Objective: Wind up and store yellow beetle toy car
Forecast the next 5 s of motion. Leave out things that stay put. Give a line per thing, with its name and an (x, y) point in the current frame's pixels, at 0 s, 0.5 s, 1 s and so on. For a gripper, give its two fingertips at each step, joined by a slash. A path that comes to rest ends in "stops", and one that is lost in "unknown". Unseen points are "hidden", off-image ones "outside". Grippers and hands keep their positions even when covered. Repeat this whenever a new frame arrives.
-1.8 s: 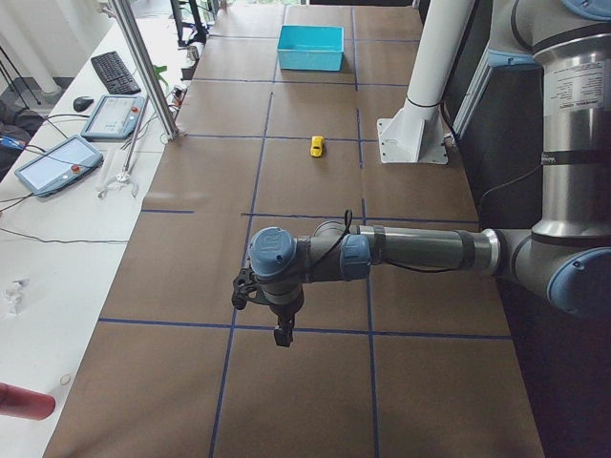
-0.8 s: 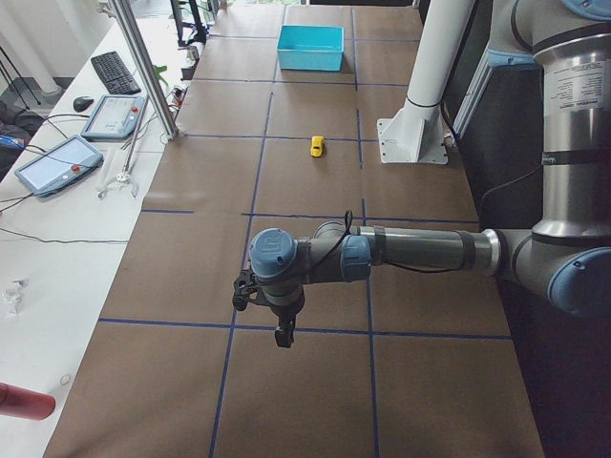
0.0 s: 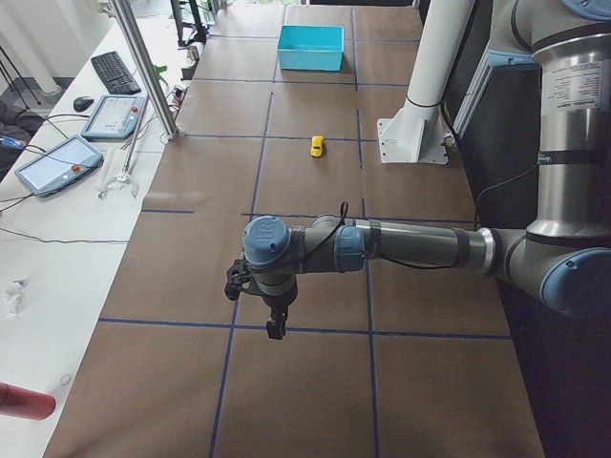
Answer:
robot's left gripper: (281, 332)/(290, 298) (262, 288)/(275, 256) (254, 218)/(272, 194) (258, 166)/(281, 151) (283, 135)/(309, 132) (308, 129)/(331, 130) (309, 125)/(331, 126) (309, 128)/(331, 129) (308, 132)/(329, 134) (309, 136)/(330, 138) (310, 139)/(331, 140)

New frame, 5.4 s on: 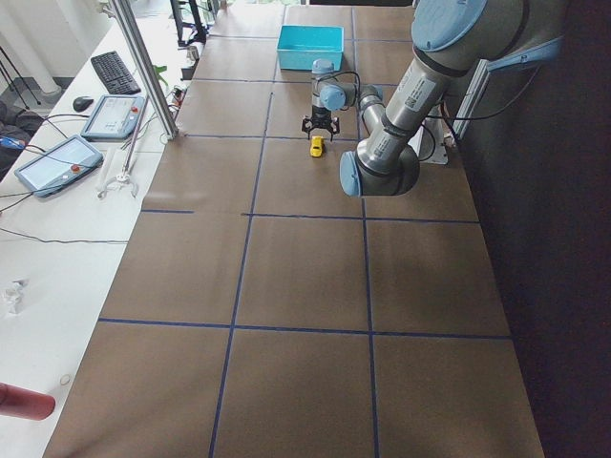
yellow beetle toy car: (317, 146) (316, 145) (315, 145) (312, 143) (306, 139) (304, 138) (304, 140) (303, 143) (301, 147) (299, 154) (295, 163)
robot's left gripper: (310, 139)/(331, 141) (311, 140)/(330, 141) (312, 141)/(327, 142) (309, 137)/(320, 139) (301, 134)/(313, 136) (299, 132)/(311, 134) (301, 133)/(312, 135) (300, 136)/(311, 138) (298, 141)/(310, 143) (295, 148)/(306, 149) (292, 156)/(304, 157)

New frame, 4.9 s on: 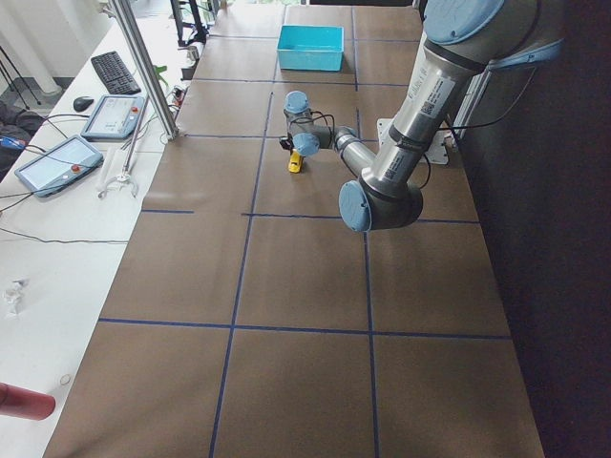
yellow beetle toy car: (296, 160) (294, 170) (291, 179) (297, 164) (303, 149) (312, 118) (322, 87) (326, 75) stops
robot's left gripper: (293, 154)/(305, 155) (291, 162)/(303, 163) (289, 173)/(301, 174) (284, 183)/(298, 184) (275, 186)/(298, 187) (268, 186)/(292, 185) (262, 183)/(287, 177) (254, 191)/(278, 179) (244, 226)/(263, 205) (241, 286)/(252, 256) (271, 337)/(277, 302)

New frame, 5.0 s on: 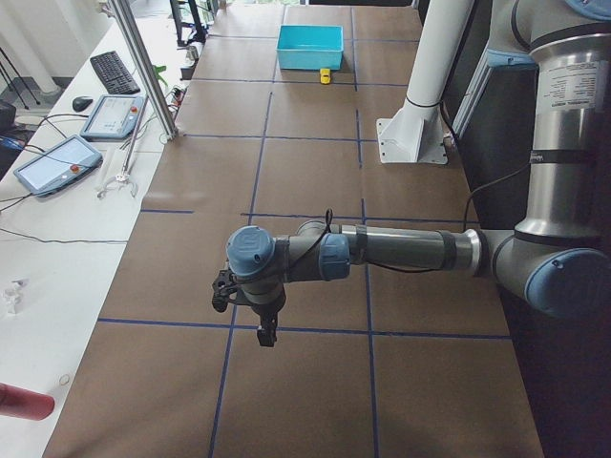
yellow beetle toy car: (326, 75) (326, 75) (326, 75) (326, 75) (326, 75) (326, 75) (326, 75) (326, 75) (326, 75) (324, 66) (322, 51)
robot's left gripper: (273, 338)/(278, 303) (288, 348)/(292, 312) stops
robot's right gripper: outside outside (304, 23)/(295, 17) (314, 45)/(299, 40) (332, 62)/(315, 61) (337, 69)/(319, 68) (336, 70)/(318, 69) (337, 73)/(320, 73) (336, 74)/(319, 75) (330, 75)/(322, 75) (330, 59)/(321, 58)

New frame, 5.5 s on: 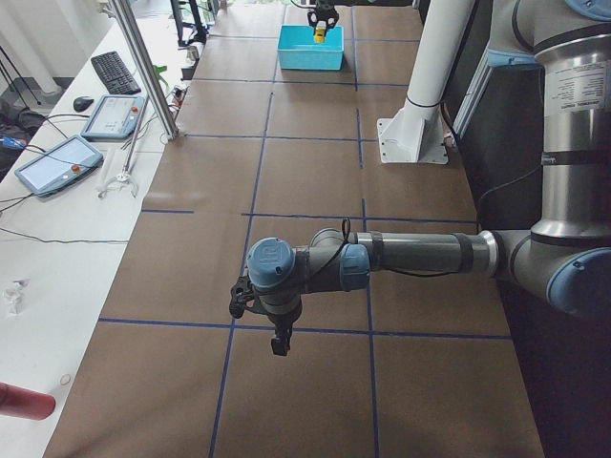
yellow beetle toy car: (320, 34) (316, 38) (311, 42) (308, 45) hidden hidden hidden hidden hidden hidden hidden
robot's right gripper: (324, 37)/(314, 37) (313, 34)/(304, 34) (312, 43)/(304, 43) (313, 53)/(305, 54) (314, 54)/(304, 54) (318, 49)/(301, 50) (320, 27)/(303, 25) (321, 2)/outside outside stops

